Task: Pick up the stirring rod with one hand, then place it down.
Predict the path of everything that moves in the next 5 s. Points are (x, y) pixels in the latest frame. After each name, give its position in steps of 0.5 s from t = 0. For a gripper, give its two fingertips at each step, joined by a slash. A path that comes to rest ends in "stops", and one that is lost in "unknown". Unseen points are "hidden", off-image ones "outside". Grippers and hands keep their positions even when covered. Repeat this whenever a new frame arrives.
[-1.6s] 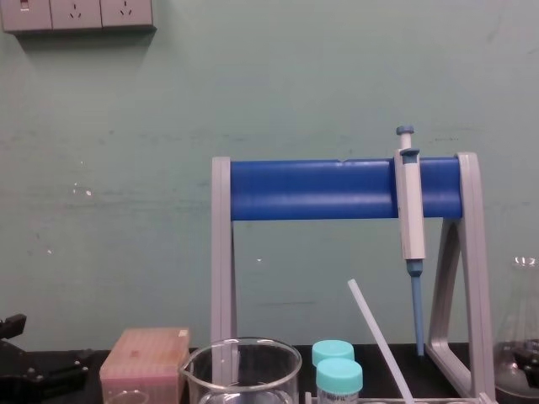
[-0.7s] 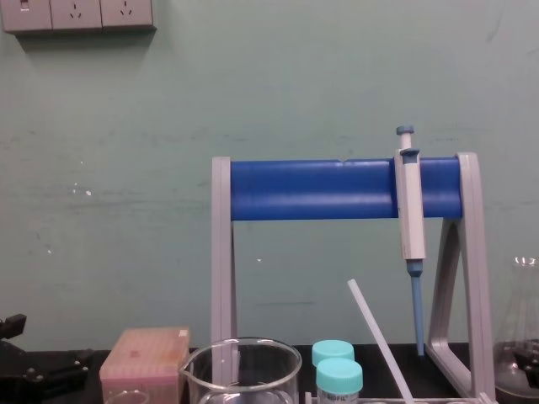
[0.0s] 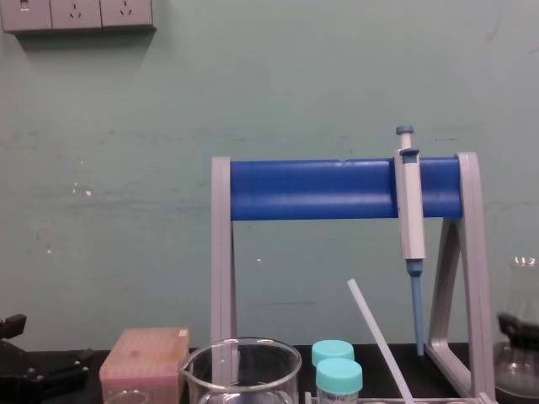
white stirring rod: (406, 394) (406, 394) (406, 394) (406, 394) (406, 394) (406, 394) (407, 393) (411, 391) (408, 367) (414, 287) (431, 193)
right black gripper: (501, 323)/(537, 316) (405, 281)/(452, 272) (342, 275)/(395, 263) (335, 311)/(388, 295) (329, 325)/(383, 306) (332, 325)/(376, 309) (342, 321)/(368, 311) (352, 317)/(363, 313) (356, 287)/(365, 284) (373, 202)/(383, 199) (400, 106)/(409, 106)

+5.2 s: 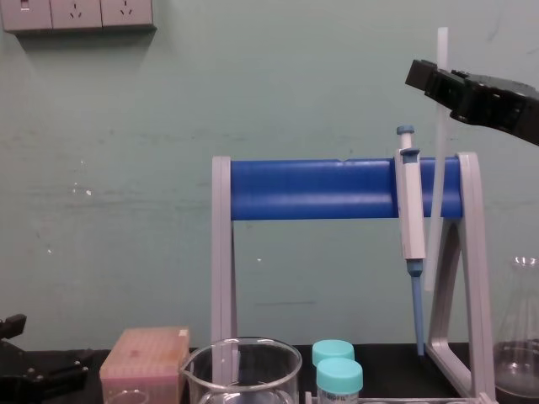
white stirring rod: (439, 160) (441, 166) (442, 172) (441, 177) (439, 182) (438, 187) (437, 193) (437, 209) (440, 270) (427, 305) (419, 344)
right black gripper: (410, 72)/(419, 72) (411, 78)/(420, 78) (411, 83)/(420, 83) (409, 88)/(418, 88) (406, 93)/(416, 93) (405, 99)/(414, 98) (403, 106)/(412, 104) (399, 123)/(408, 121) (401, 183)/(410, 181) (386, 218)/(395, 216) (376, 258)/(386, 255)

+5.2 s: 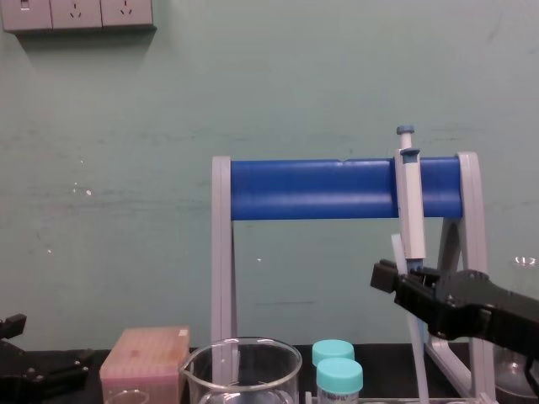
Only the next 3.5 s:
white stirring rod: (418, 360) (418, 379) (417, 381) (412, 385) (404, 390) (399, 394) stops
right black gripper: (374, 275)/(383, 272) (373, 295)/(382, 292) (371, 297)/(381, 293) (368, 297)/(387, 288) (364, 296)/(398, 279) (407, 306)/(448, 288) (498, 330)/(536, 321) (499, 343)/(537, 335)

